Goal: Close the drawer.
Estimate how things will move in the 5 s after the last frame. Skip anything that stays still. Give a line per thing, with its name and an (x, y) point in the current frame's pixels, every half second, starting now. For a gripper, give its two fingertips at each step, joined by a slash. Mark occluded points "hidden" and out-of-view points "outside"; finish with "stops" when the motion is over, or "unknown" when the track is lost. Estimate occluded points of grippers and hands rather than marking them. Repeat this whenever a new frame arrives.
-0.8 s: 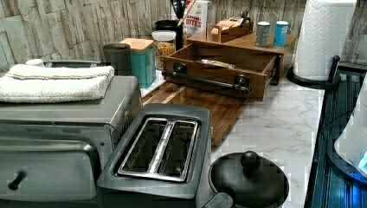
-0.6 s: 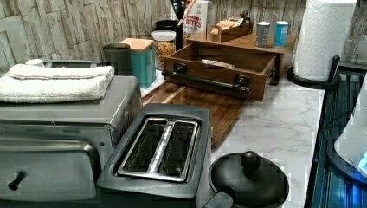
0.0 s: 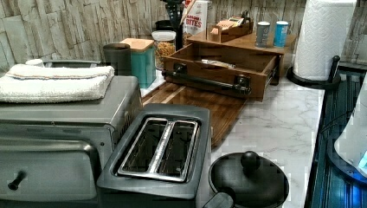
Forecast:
wooden drawer with black handle: (220, 70) (220, 70) (220, 70) (220, 70) (220, 70) (220, 70) (222, 68) (229, 63) (233, 59) stops
black robot gripper: (175, 27)/(174, 25) (172, 45)/(170, 43) (175, 60)/(174, 59) (184, 83)/(182, 80) (190, 97)/(189, 94) (194, 97)/(192, 95) (198, 92)/(197, 90) (209, 81)/(208, 80) (216, 75)/(215, 73) (218, 72)/(217, 71) (218, 72)/(217, 71)

